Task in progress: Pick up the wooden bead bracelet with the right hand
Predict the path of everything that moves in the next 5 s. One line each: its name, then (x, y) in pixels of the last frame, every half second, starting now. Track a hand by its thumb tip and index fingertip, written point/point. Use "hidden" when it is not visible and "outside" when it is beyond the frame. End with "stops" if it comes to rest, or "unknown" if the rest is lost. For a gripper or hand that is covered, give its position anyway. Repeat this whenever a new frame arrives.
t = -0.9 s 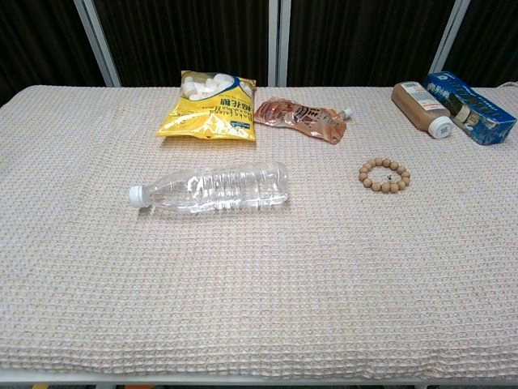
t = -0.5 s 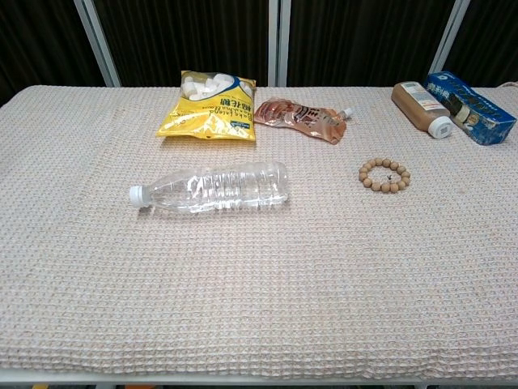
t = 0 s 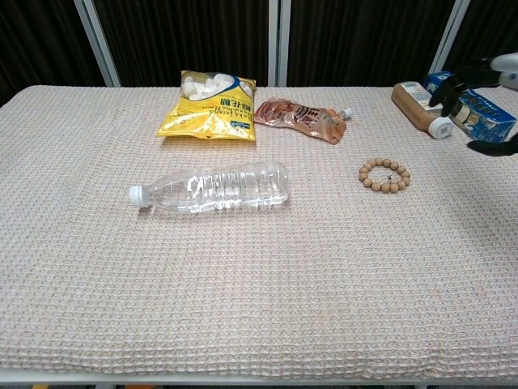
wooden bead bracelet: (384, 175) (384, 175) (384, 175) (385, 174) (387, 158) (398, 111) (414, 118) (406, 110) (403, 101) (408, 89) (399, 93)
right robot hand: (468, 145)/(444, 115) (407, 186)/(395, 158) (391, 191)/(386, 174) (392, 190)/(383, 178) (396, 162)/(389, 155) (413, 105)/(406, 97) (434, 101)/(415, 91) (429, 82)/(407, 89) (433, 78)/(414, 85) (435, 70)/(418, 68) (428, 73)/(403, 69)

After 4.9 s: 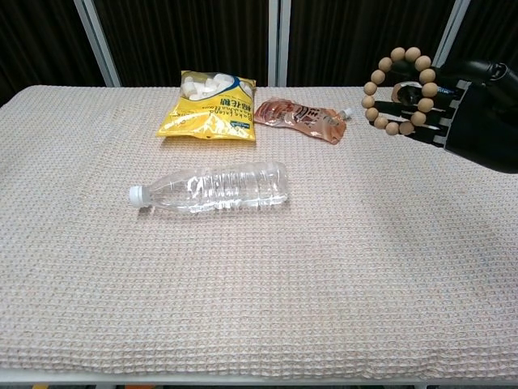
wooden bead bracelet: (400, 91) (397, 100) (403, 100) (407, 100) (409, 102) (430, 100) (445, 99) (448, 91) (438, 77) (425, 75) (399, 103)
right robot hand: (427, 74)/(401, 66) (431, 71)/(408, 77) (433, 75)/(414, 76) (438, 74)/(417, 76) (450, 56)/(417, 78) (460, 56)/(442, 79) (471, 51)/(460, 79) (475, 51)/(465, 68) (469, 53)/(451, 52) (461, 52)/(430, 51) (428, 88)/(401, 83)

